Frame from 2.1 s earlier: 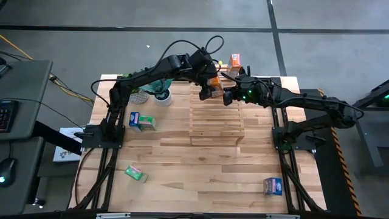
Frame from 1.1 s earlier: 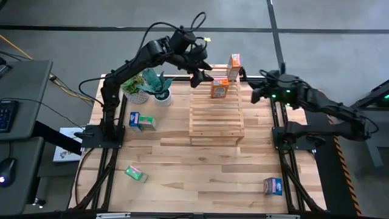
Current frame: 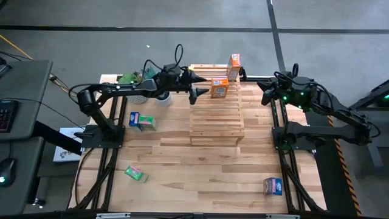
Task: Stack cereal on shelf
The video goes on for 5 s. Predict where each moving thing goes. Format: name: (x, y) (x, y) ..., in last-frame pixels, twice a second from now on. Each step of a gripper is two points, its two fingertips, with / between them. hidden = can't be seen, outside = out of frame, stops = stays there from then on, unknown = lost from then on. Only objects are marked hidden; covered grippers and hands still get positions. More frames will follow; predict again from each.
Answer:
robot's left gripper: (207, 82)/(209, 91) (214, 85)/(215, 94) (215, 80)/(216, 91) (216, 82)/(217, 93) (214, 83)/(214, 93) (216, 91)/(216, 101) (214, 85)/(216, 95) (214, 82)/(218, 91) (217, 84)/(221, 93) (218, 83)/(223, 92) (221, 85)/(226, 94)

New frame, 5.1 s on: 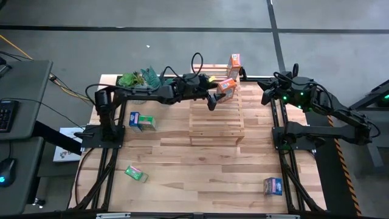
orange cereal box: (226, 90) (226, 89) (219, 60) (218, 57) (220, 59) (220, 60) (219, 62) stops
robot's left gripper: (222, 86)/(226, 94) (222, 85)/(224, 91) (215, 57)/(218, 63) (216, 58)/(219, 63) (215, 57)/(219, 61) (216, 60)/(219, 63) (215, 59)/(220, 63) (216, 60)/(222, 66) (217, 62)/(223, 68) (214, 58)/(220, 65) (205, 52)/(209, 56)

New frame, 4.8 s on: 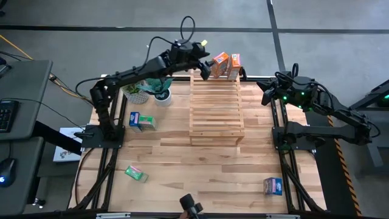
robot's left gripper: (209, 54)/(215, 61) (204, 60)/(205, 60) (210, 67)/(210, 67) (215, 72)/(215, 72) (209, 62)/(209, 62) (213, 66)/(213, 66) (216, 71)/(216, 71) (212, 63)/(212, 63) (215, 62)/(215, 62) (214, 58)/(214, 58) (214, 63)/(214, 63)

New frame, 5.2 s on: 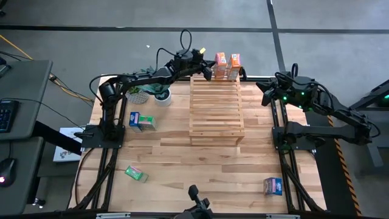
robot's left gripper: (215, 63)/(215, 63) (214, 61)/(214, 61) (215, 67)/(215, 67) (216, 68)/(216, 68) (214, 64)/(214, 64) (214, 61)/(214, 61) (214, 59)/(214, 59) (215, 61)/(215, 61) (209, 59)/(209, 59) (201, 76)/(201, 76) (177, 84)/(177, 84)
robot's right gripper: (256, 83)/(256, 83) (256, 83)/(256, 83) (256, 83)/(256, 83) (256, 83)/(256, 83) (256, 83)/(256, 83) (256, 83)/(256, 83) (256, 82)/(256, 82) (256, 82)/(256, 82) (255, 83)/(255, 83) (253, 86)/(253, 86) (249, 94)/(252, 89)

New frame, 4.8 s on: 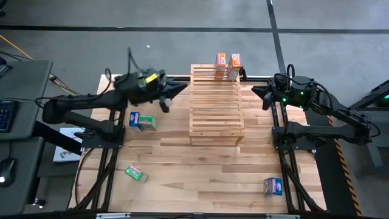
blue cereal box: (273, 186) (273, 186) (273, 186) (273, 186) hidden hidden hidden (230, 130) (231, 113) (234, 85) (251, 85)
robot's left gripper: (187, 84)/(187, 84) (170, 82)/(170, 82) (166, 86)/(166, 86) stops
robot's right gripper: (252, 88)/(253, 87) (251, 98)/(253, 91) (261, 148)/(274, 145) (274, 177)/(290, 174) (271, 192)/(286, 188) (267, 189)/(281, 185) (269, 189)/(278, 186) (245, 169)/(247, 166) (235, 94)/(239, 89) (230, 81)/(236, 78) (249, 89)/(255, 88)

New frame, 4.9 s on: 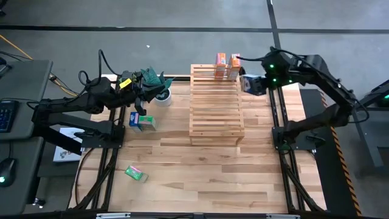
blue cereal box: (253, 85) (243, 85) (239, 86) (239, 85) (237, 84) (236, 83) stops
robot's left gripper: (165, 86)/(165, 86) (165, 86)/(165, 86) (165, 86)/(165, 86) (165, 86)/(165, 86) (165, 86)/(165, 86) (165, 86)/(165, 86) (165, 86)/(165, 86) (165, 86)/(165, 86) (165, 86)/(165, 86) (165, 87)/(165, 87) (160, 93)/(161, 97)
robot's right gripper: (252, 87)/(258, 85) (241, 87)/(247, 86) (238, 88)/(244, 87) (236, 88)/(244, 86) (233, 82)/(241, 79) (242, 76)/(250, 74) (251, 87)/(252, 87) (241, 85)/(241, 85) (239, 88)/(239, 88) (240, 90)/(240, 90) (254, 89)/(254, 89)

